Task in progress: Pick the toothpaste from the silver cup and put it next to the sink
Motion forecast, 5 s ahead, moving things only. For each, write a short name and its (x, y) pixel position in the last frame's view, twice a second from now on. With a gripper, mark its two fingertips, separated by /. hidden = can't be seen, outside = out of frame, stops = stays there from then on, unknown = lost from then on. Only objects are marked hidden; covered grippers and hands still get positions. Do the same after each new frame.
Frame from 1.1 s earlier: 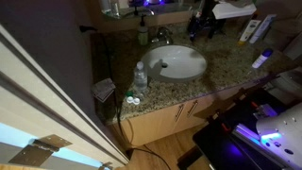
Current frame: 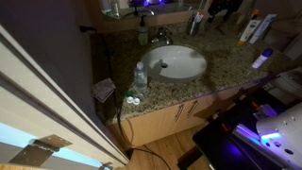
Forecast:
white toothpaste tube: (195, 24) (195, 24) (195, 24) (195, 24) (195, 24) (195, 24) (195, 24) (195, 24) (195, 24) (196, 21) (200, 13)
gripper: (224, 20)/(210, 22) (225, 21)/(214, 25) (226, 16)/(214, 18) (219, 15)/(209, 16) (216, 10)/(205, 11) (210, 14)/(200, 16) (208, 15)/(198, 16) (207, 14)/(197, 16) (202, 16)/(198, 16) (199, 16)/(199, 16) (203, 4)/(203, 4)

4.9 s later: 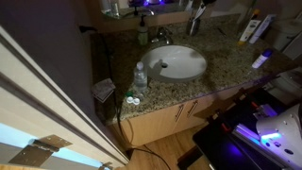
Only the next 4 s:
white toothpaste tube: (198, 14) (212, 7) (226, 0) (228, 11) (220, 15) (215, 19) (213, 23) stops
gripper: (202, 7)/(202, 7) outside outside (234, 3)/(234, 3) (225, 7)/(225, 7) (221, 12)/(221, 12) (217, 17)/(217, 17) (217, 19)/(215, 18) (222, 12)/(214, 10)

